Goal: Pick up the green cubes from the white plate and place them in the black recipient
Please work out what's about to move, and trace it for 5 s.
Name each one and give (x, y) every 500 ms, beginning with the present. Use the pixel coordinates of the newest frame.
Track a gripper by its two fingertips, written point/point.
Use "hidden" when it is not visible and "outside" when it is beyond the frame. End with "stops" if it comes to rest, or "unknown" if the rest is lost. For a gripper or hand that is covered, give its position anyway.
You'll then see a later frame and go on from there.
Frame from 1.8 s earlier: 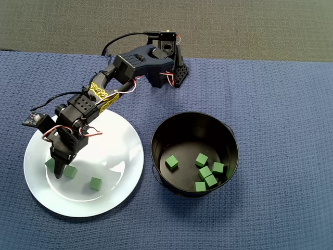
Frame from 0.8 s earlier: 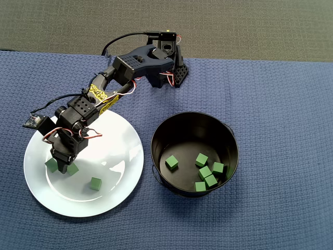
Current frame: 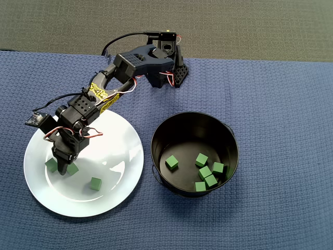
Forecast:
green cube: (72, 169) (71, 168) (71, 168) (71, 168) (72, 169) (72, 169) (73, 166) (74, 162) (101, 133) (145, 147) (189, 161)
gripper: (73, 163)/(67, 170) (72, 162)/(65, 168) (71, 162)/(64, 167) (72, 163)/(65, 168) (75, 166)/(68, 171) (76, 167)/(71, 171) (76, 167)/(74, 168) (77, 162)/(75, 163) (103, 131)/(102, 133) (183, 134)/(183, 136) (158, 143)/(160, 164)

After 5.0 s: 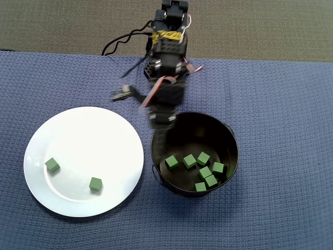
green cube: (189, 161) (189, 161) (189, 161) (189, 161) (189, 161) (189, 161) (189, 161) (189, 161) (204, 161) stops
green cube: (95, 183) (95, 183) (95, 183) (95, 183) (95, 183) (98, 179) (104, 159) (178, 126) (182, 164) stops
green cube: (203, 159) (203, 159) (203, 159) (203, 159) (203, 159) (203, 159) (203, 159) (203, 159) (209, 151) stops
gripper: (158, 143)/(160, 164) (107, 164)/(100, 180) (103, 173)/(95, 189) (101, 178)/(93, 192) (100, 179)/(96, 186) (98, 176)/(97, 178) (101, 159)/(100, 160) (168, 127)/(169, 128) (177, 140)/(184, 159) (87, 141)/(85, 157) (51, 145)/(62, 160)

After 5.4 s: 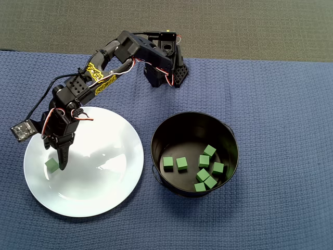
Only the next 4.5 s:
green cube: (52, 165) (52, 165) (49, 160) (52, 157) (83, 130) (142, 132) (197, 140) stops
gripper: (46, 152)/(56, 166) (42, 157)/(50, 169) (40, 161)/(41, 163) (44, 157)/(45, 159) (74, 131)/(75, 132) (175, 123)/(177, 124) (172, 130)/(187, 140) (123, 123)/(123, 123) (151, 113)/(151, 113) (157, 111)/(157, 111)

